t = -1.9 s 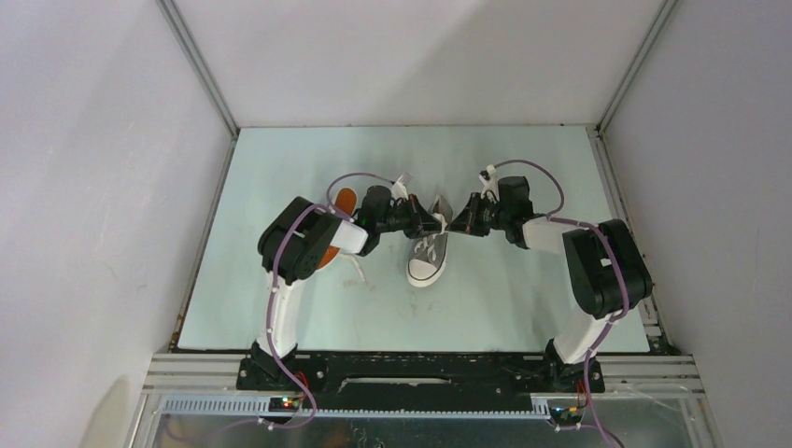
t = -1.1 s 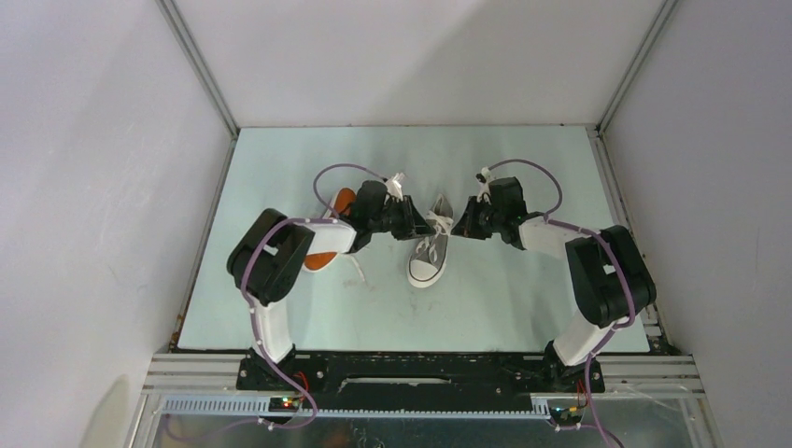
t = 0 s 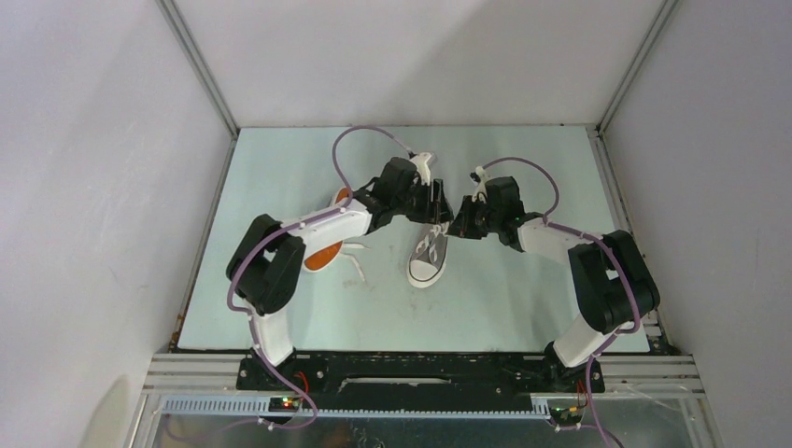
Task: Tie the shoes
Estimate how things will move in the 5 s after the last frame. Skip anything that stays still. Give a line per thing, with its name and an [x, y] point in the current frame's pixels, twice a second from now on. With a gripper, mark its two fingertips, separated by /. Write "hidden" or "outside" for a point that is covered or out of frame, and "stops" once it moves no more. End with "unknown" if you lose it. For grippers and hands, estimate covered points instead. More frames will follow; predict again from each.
robot's left gripper: [438, 215]/[453, 217] [442, 219]/[442, 219] [421, 231]/[421, 231] [409, 234]/[409, 234] [405, 232]/[405, 232] [408, 236]/[408, 236] [425, 216]/[425, 216] [434, 202]/[445, 202] [404, 213]/[417, 214] [412, 227]/[422, 229] [427, 225]/[434, 227]
robot's right gripper: [447, 231]/[447, 231] [447, 232]/[447, 232] [454, 238]/[454, 238] [462, 241]/[462, 241] [466, 240]/[466, 240] [464, 242]/[464, 242] [459, 233]/[459, 233] [457, 230]/[457, 230] stops

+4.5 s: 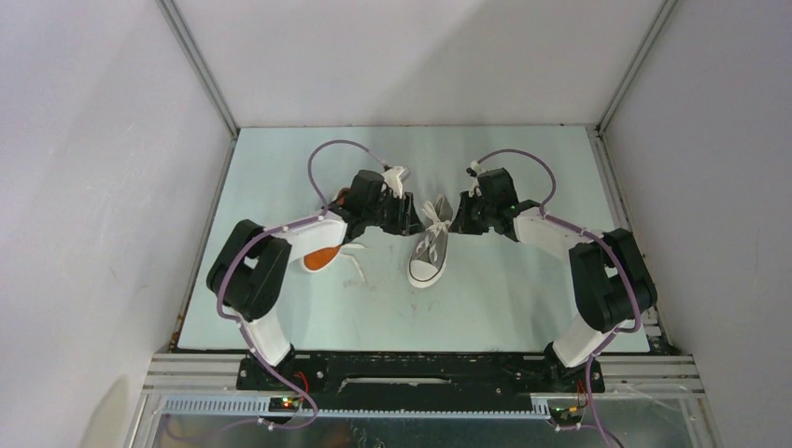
robot's left gripper: [414, 226]/[425, 229] [427, 226]/[434, 228] [432, 231]/[432, 231] [419, 231]/[419, 231] [410, 238]/[410, 238] [408, 236]/[408, 236] [407, 236]/[407, 236] [400, 238]/[400, 238] [395, 241]/[395, 241] [389, 232]/[405, 235] [412, 237]/[423, 239]

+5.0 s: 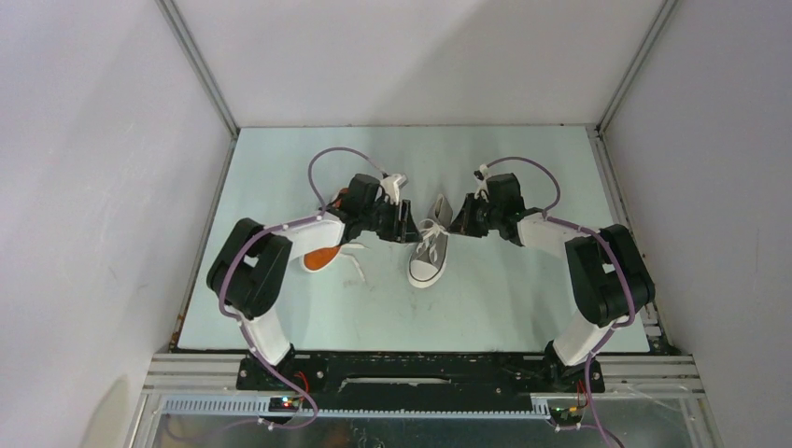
robot's left gripper: [411, 236]/[422, 239] [418, 235]/[424, 236] [421, 241]/[421, 241] [414, 239]/[414, 239] [408, 239]/[408, 239] [407, 239]/[407, 239] [400, 237]/[400, 237] [397, 238]/[397, 238] [395, 239]/[395, 239] [386, 235]/[395, 239] [334, 207]/[366, 207]
robot's right gripper: [448, 230]/[448, 230] [447, 230]/[447, 230] [447, 228]/[447, 228] [453, 228]/[453, 228] [458, 233]/[458, 233] [463, 233]/[463, 233] [463, 228]/[463, 228] [465, 224]/[465, 224] [467, 222]/[467, 222] [460, 223]/[469, 222] [458, 193]/[488, 193]

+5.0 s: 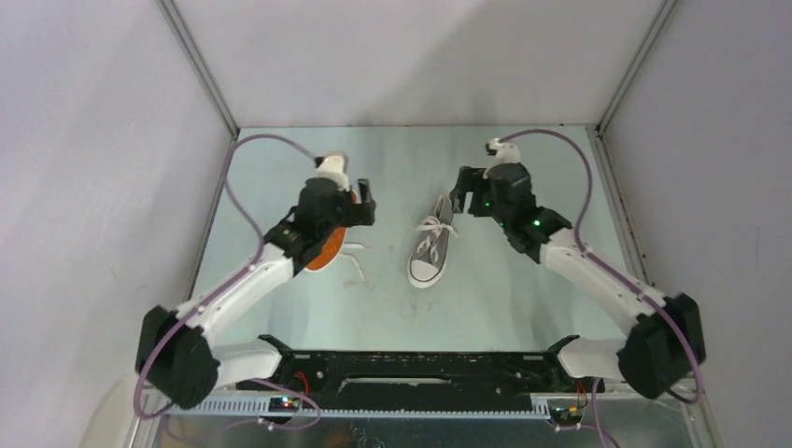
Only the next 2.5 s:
robot's left gripper: [343, 202]/[375, 204] [280, 227]/[314, 218] [248, 239]/[281, 226] [249, 230]/[280, 221] [254, 226]/[287, 219] [256, 221]/[289, 214]
robot's right gripper: [452, 195]/[482, 194] [506, 203]/[538, 208] [541, 219]/[575, 229] [527, 217]/[561, 221] [535, 215]/[570, 221] [537, 214]/[572, 221]

